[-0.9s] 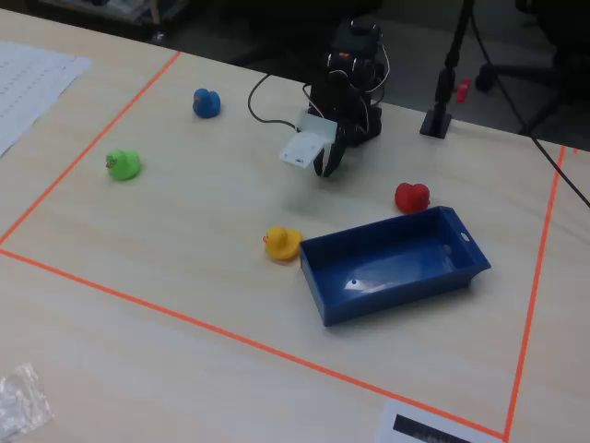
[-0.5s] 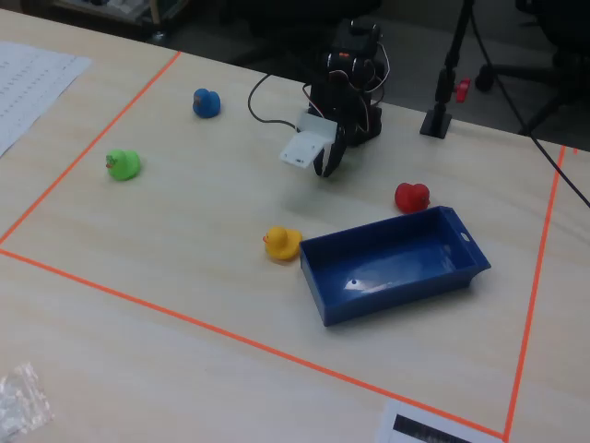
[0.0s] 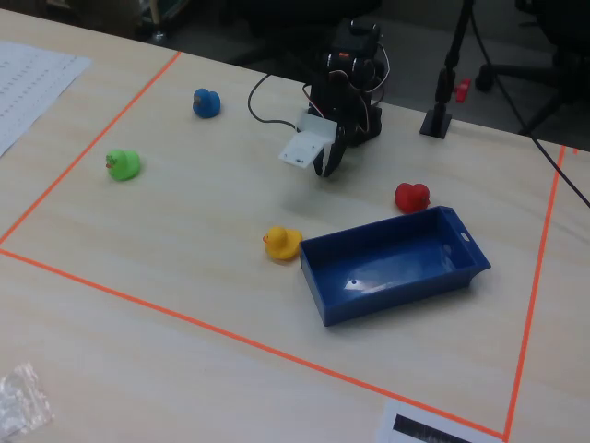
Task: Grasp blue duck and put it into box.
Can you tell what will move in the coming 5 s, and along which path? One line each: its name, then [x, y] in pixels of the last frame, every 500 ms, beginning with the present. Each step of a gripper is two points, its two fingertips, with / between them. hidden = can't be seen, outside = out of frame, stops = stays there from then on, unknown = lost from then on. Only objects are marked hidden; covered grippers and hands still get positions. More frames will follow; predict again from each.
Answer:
blue rubber duck: [206, 103] [206, 103] [206, 103] [206, 103] [206, 103] [206, 103] [206, 103] [206, 103] [206, 103] [199, 100] [219, 116]
black robot gripper: [320, 175]/[325, 176] [320, 175]/[325, 176] [288, 157]/[298, 164] [257, 140]/[271, 152] [225, 122]/[244, 139] [210, 96]/[219, 119] [194, 71]/[194, 98] [199, 76]/[196, 104] [200, 91]/[198, 116] [191, 96]/[189, 113] [211, 116]/[212, 125]

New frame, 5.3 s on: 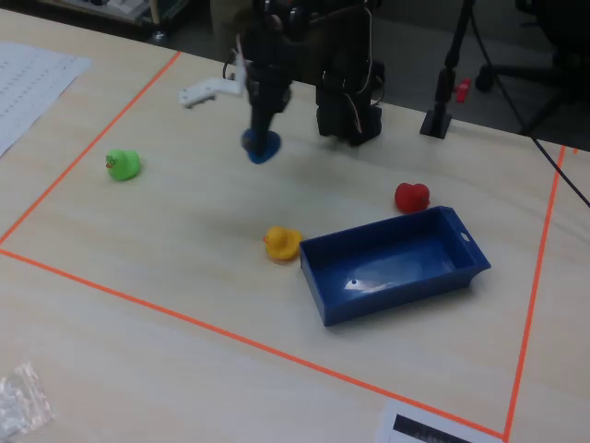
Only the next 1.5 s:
blue rubber duck: [262, 146] [314, 191] [366, 236] [397, 263]
black robot gripper: [253, 150]/[259, 155] [285, 156]/[296, 160] [318, 162]/[333, 164] [337, 165]/[355, 167]

